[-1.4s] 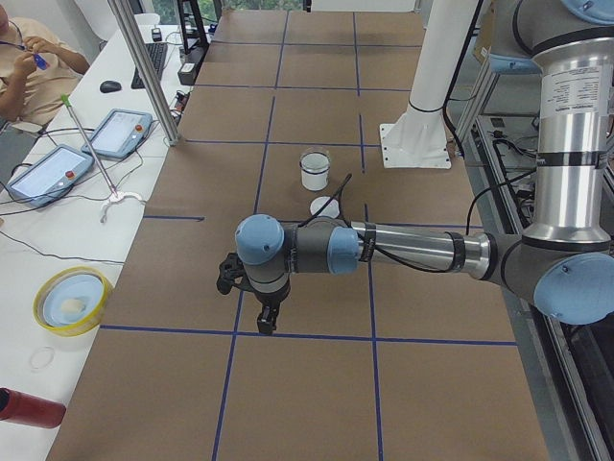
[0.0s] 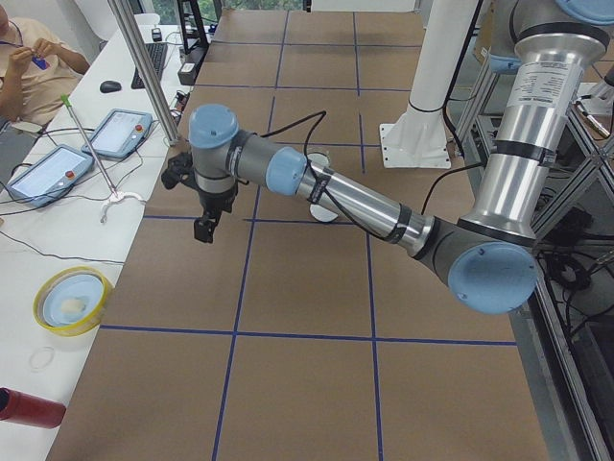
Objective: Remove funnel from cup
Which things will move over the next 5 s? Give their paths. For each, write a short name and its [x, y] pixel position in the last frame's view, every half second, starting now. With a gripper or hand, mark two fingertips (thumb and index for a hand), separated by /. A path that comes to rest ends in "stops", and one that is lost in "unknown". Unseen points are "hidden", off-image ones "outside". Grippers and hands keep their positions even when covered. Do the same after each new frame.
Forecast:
clear funnel: [316, 160] [316, 160] [316, 160] [316, 160] [316, 160] [316, 160] [312, 153] [303, 134] [279, 144] [249, 163] [227, 179]
black gripper: [201, 242]/[206, 237] [236, 215]/[239, 211] [270, 189]/[272, 184] [304, 162]/[305, 157] [310, 157]/[310, 153] [313, 154]/[314, 150] [310, 143]/[311, 140] [298, 123]/[298, 120] [271, 132]/[272, 129] [240, 150]/[241, 147] [217, 166]/[217, 163]

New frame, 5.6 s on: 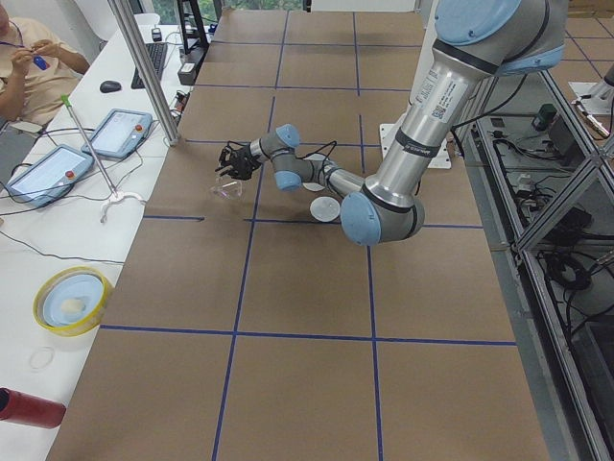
white round lid: [325, 208] [325, 208] [325, 208] [325, 208] [325, 208] [325, 208] [325, 208] [325, 208] [325, 208] [322, 196] [319, 183]
black gripper: [218, 175]/[216, 170] [237, 175]/[237, 170] [256, 176]/[257, 171] [277, 183]/[279, 178] [299, 197]/[301, 192] [322, 212]/[323, 206] [322, 211]/[323, 206] [323, 210]/[324, 206] [324, 209]/[324, 206] [322, 196]/[322, 193] [319, 182]/[320, 179]

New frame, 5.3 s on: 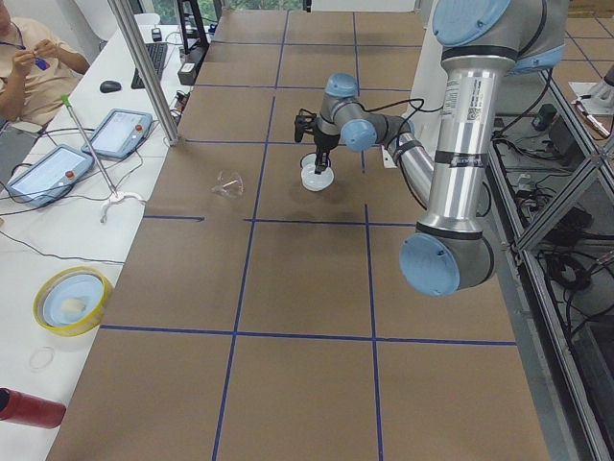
white round lid: [318, 176] [317, 165] stops
black gripper: [318, 174]/[319, 171] [317, 164]/[317, 161] [317, 157]/[317, 155] [317, 160]/[317, 157] [317, 160]/[317, 157] [317, 161]/[317, 157] [283, 177]/[284, 173] [267, 218]/[270, 213] [257, 265]/[261, 259] [264, 319]/[268, 313] [268, 347]/[271, 341]
hand on the left: [35, 57]/[34, 52] [33, 55]/[31, 51] [31, 55]/[29, 50] [31, 55]/[29, 50] [33, 55]/[31, 50] [35, 56]/[33, 51] [35, 57]/[33, 52] [34, 56]/[32, 51] [34, 56]/[32, 52] [39, 61]/[42, 59] [40, 62]/[44, 61]

